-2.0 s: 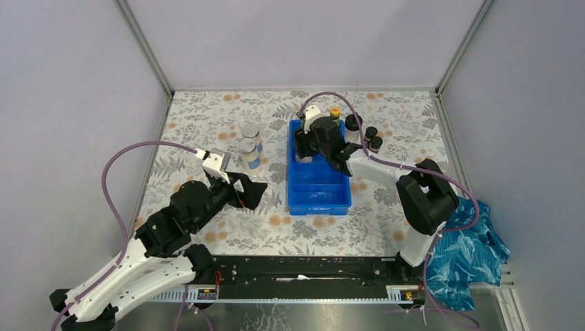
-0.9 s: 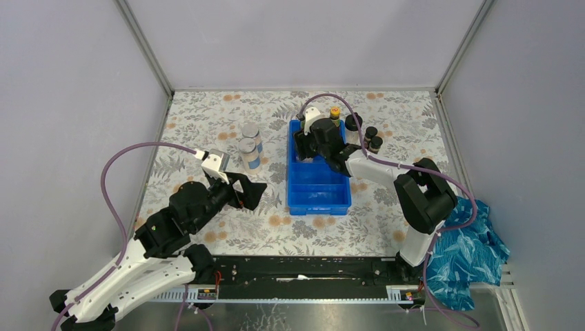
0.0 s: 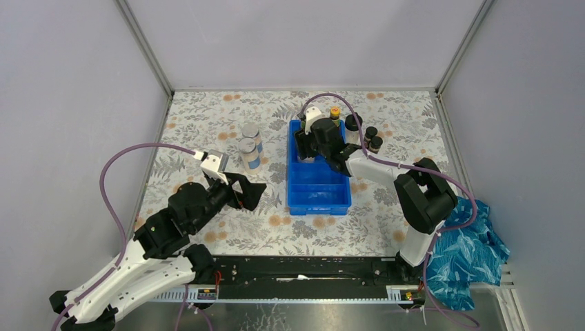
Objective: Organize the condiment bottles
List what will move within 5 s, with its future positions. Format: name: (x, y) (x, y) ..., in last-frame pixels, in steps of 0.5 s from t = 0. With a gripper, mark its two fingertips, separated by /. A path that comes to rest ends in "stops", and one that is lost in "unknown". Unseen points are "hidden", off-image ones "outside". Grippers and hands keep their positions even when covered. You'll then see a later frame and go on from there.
robot's left gripper: (243, 176)/(267, 185) (243, 176)/(267, 185) (243, 176)/(267, 185) (242, 177)/(266, 185) (239, 172)/(264, 177) (249, 162)/(276, 166) (256, 148)/(284, 152) (226, 129)/(254, 127) (234, 133)/(259, 130) stops
robot's right gripper: (298, 146)/(312, 139) (297, 147)/(313, 139) (295, 146)/(313, 137) (295, 140)/(314, 130) (300, 122)/(321, 112) (318, 132)/(341, 123) (325, 134)/(349, 125) (322, 142)/(346, 135) (323, 149)/(347, 142) stops

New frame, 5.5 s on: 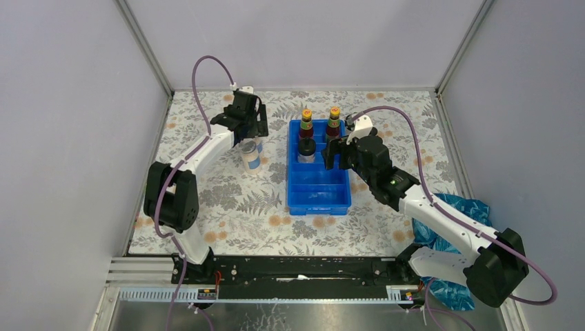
robot's left gripper: (238, 131)/(260, 129) (237, 131)/(258, 129) (236, 133)/(257, 131) (234, 132)/(257, 130) (231, 132)/(255, 129) (239, 146)/(263, 144) (238, 149)/(263, 147) (238, 151)/(262, 148) (238, 149)/(261, 145) (241, 149)/(257, 147) (240, 150)/(256, 147)

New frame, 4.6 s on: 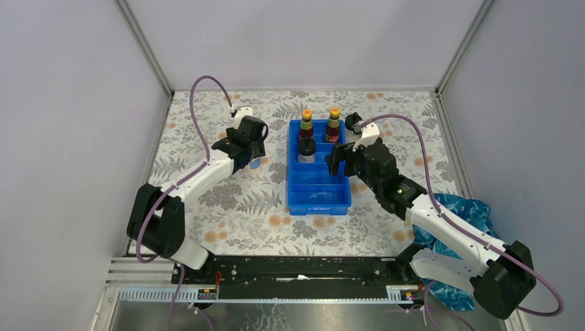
silver-lidded jar with blue label: (250, 154) (249, 154) (247, 156) (250, 157) (261, 164) (280, 172) (293, 173) (298, 170) stops
robot's left gripper: (241, 149)/(256, 147) (239, 151)/(255, 147) (236, 152)/(252, 149) (237, 154)/(254, 151) (247, 159)/(265, 159) (267, 160)/(285, 165) (286, 160)/(303, 167) (295, 154)/(311, 162) stops
robot's right gripper: (326, 157)/(350, 151) (326, 157)/(350, 151) (327, 156)/(350, 151) (332, 154)/(356, 150) (341, 151)/(366, 150) (357, 147)/(383, 150) (362, 148)/(389, 152) stops

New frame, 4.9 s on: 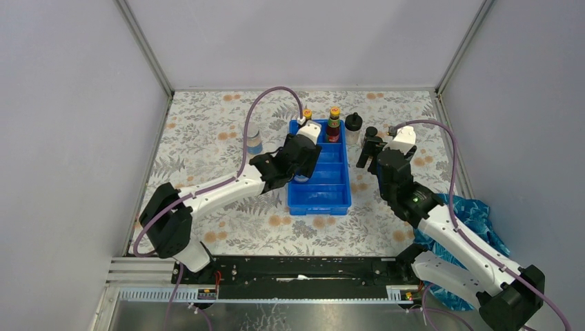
robot's left gripper: (295, 155)/(310, 161) (297, 158)/(312, 164) (298, 158)/(313, 164) (299, 159)/(314, 165) (299, 159)/(314, 165) (295, 157)/(317, 165) (295, 142)/(320, 151) (272, 127)/(301, 130) (242, 124)/(269, 121) (236, 126)/(262, 123) (237, 130)/(262, 127)

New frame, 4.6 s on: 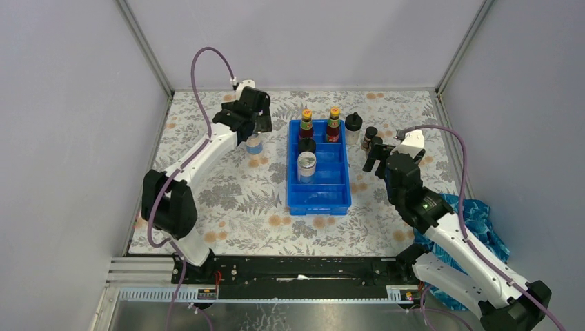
robot's left gripper: (235, 127)/(260, 123) (237, 130)/(261, 126) (236, 131)/(261, 127) (238, 118)/(263, 112) (238, 111)/(262, 103) (241, 107)/(265, 98) (242, 104)/(266, 96) (244, 103)/(267, 94) stops
robot's right gripper: (371, 152)/(398, 156) (369, 151)/(396, 155) (366, 149)/(393, 153) (366, 124)/(392, 129) (356, 120)/(380, 123) (353, 120)/(376, 118) (347, 122)/(368, 116) (345, 125)/(364, 118) (344, 122)/(363, 115) (344, 124)/(361, 117) (346, 123)/(360, 118)

